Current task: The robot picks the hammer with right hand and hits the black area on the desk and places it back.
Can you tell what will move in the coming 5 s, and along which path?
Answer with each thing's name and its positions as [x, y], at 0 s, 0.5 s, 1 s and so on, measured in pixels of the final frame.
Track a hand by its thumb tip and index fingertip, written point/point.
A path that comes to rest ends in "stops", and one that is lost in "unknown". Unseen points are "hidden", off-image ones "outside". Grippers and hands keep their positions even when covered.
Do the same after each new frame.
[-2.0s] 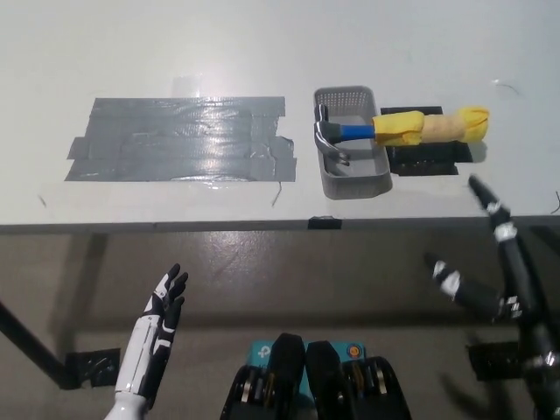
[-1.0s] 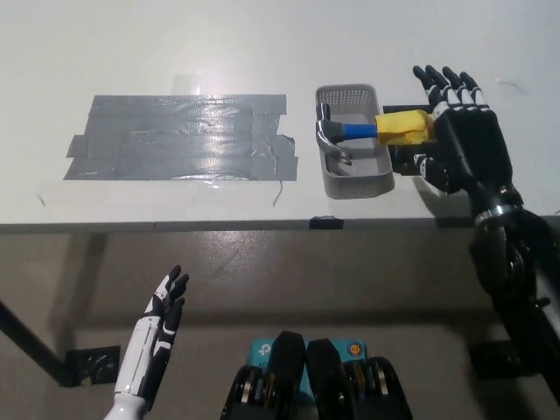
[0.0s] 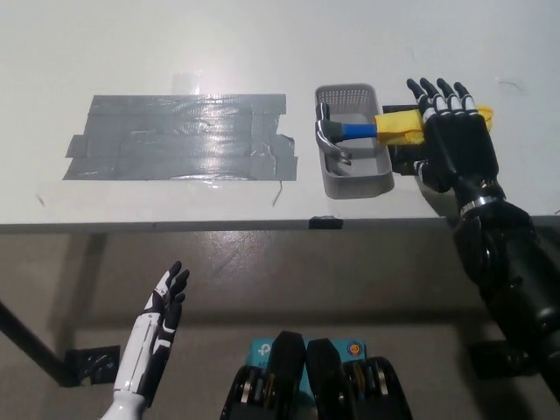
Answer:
claw hammer with yellow-wrapped blue handle: [403, 129] [403, 126] [404, 127] [406, 130] [407, 121] [424, 101] [483, 108] [526, 112] [523, 85] [520, 57] [518, 104]
left robot hand: [183, 295]/[179, 262] [185, 292]/[181, 259] [185, 290]/[181, 256] [187, 291]/[181, 255] [191, 292]/[181, 253] [196, 293]/[182, 250] [199, 298]/[182, 251] [199, 293]/[180, 251] [200, 280]/[180, 247] [205, 280]/[182, 241] [206, 281]/[183, 241]
right robot hand: [415, 163]/[409, 81] [411, 146]/[404, 62] [410, 154]/[403, 76] [416, 156]/[409, 99] [418, 146]/[412, 96] [430, 136]/[429, 61] [485, 148]/[487, 77] [532, 150]/[531, 92] [538, 119]/[540, 68] [543, 87]/[533, 50] [537, 132]/[515, 127]

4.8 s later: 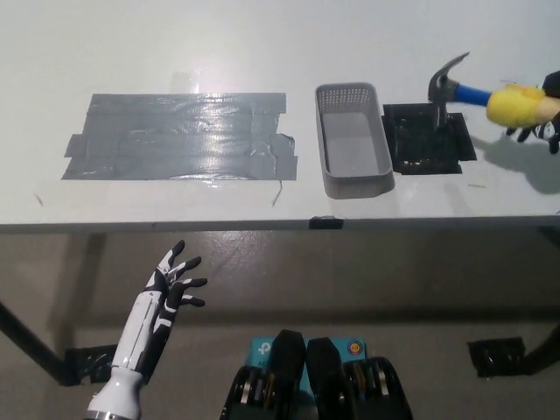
claw hammer with yellow-wrapped blue handle: [519, 106] [517, 102] [517, 106] [521, 52] [518, 52] [501, 156] [506, 118] [489, 82] [454, 152] stops
left robot hand: [206, 281]/[183, 241] [206, 282]/[183, 241] [207, 284]/[183, 241] [207, 285]/[183, 241] [207, 285]/[183, 241] [208, 283]/[182, 238] [209, 285]/[183, 238] [209, 287]/[182, 238] [209, 291]/[182, 238] [209, 290]/[182, 240] [181, 284]/[180, 241]
right robot hand: [538, 133]/[509, 131] [536, 131]/[524, 120] [536, 132]/[511, 131] [543, 83]/[514, 78] [537, 85]/[522, 74] [514, 187]/[493, 181] [521, 155]/[499, 150] [491, 112]/[460, 100] [445, 150]/[455, 113] [469, 130]/[499, 77] [517, 45]/[558, 9]

